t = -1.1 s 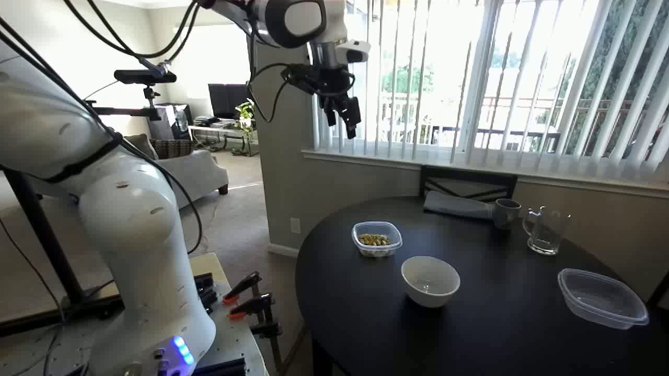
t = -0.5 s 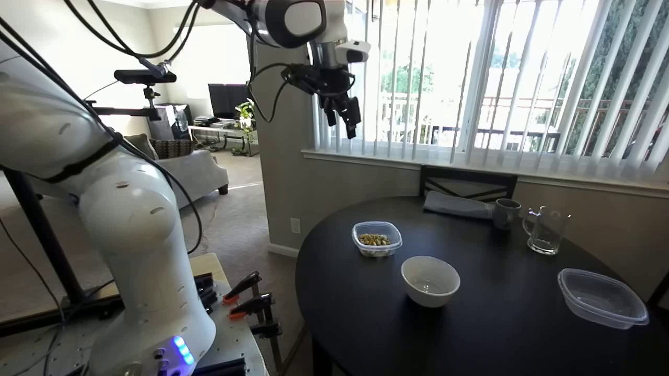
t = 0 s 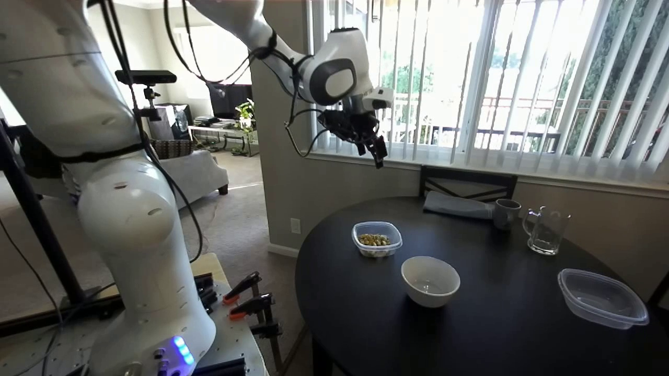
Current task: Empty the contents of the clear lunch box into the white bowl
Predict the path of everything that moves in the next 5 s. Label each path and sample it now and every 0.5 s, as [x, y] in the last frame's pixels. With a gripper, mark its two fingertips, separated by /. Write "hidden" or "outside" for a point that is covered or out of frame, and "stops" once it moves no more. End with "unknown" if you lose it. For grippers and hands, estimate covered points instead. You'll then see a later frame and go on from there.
small clear lunch box: [376, 238] [376, 238] [376, 238] [376, 238] [379, 238] [382, 239] [392, 231] [404, 209] [431, 198] [436, 207] [441, 216]
yellowish brown snack pieces: [374, 241] [374, 241] [374, 241] [374, 241] [376, 242] [380, 242] [389, 235] [401, 214] [429, 207] [436, 217] [440, 226]
gripper: [379, 166]/[363, 155] [394, 210]/[381, 197] [400, 228]/[387, 215] [398, 245]/[388, 231] [393, 255]/[386, 243] [394, 257]/[392, 253] [403, 247]/[402, 247] [414, 220]/[413, 219] [450, 202]/[450, 201] [449, 208]/[449, 208] [452, 217]/[452, 217]

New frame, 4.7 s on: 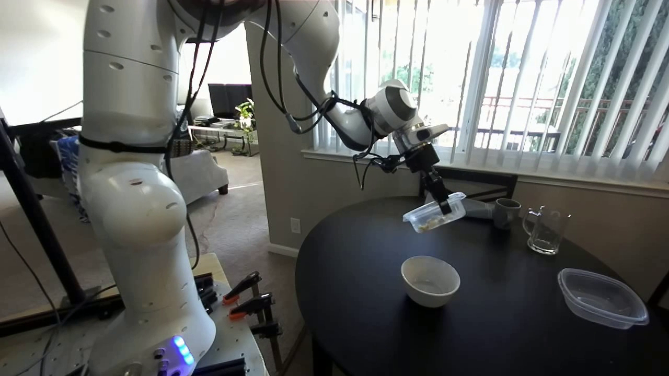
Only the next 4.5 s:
small clear lunch box: [435, 213] [447, 219] [462, 230] [461, 242] [459, 253] [453, 262] [461, 236] [467, 228] [472, 223] [475, 220]
yellowish brown snack pieces: [435, 222] [444, 230] [459, 245] [458, 262] [456, 278] [454, 288] [460, 262] [449, 268] [435, 279] [428, 285]
gripper: [449, 214]/[448, 214] [459, 219]/[459, 219] [473, 226]/[473, 226] [468, 238]/[468, 239] [469, 240]/[469, 241] [463, 248]/[463, 249] [469, 223]/[469, 224] [473, 189]/[473, 191] [477, 197]/[478, 198] [482, 192]/[482, 194]

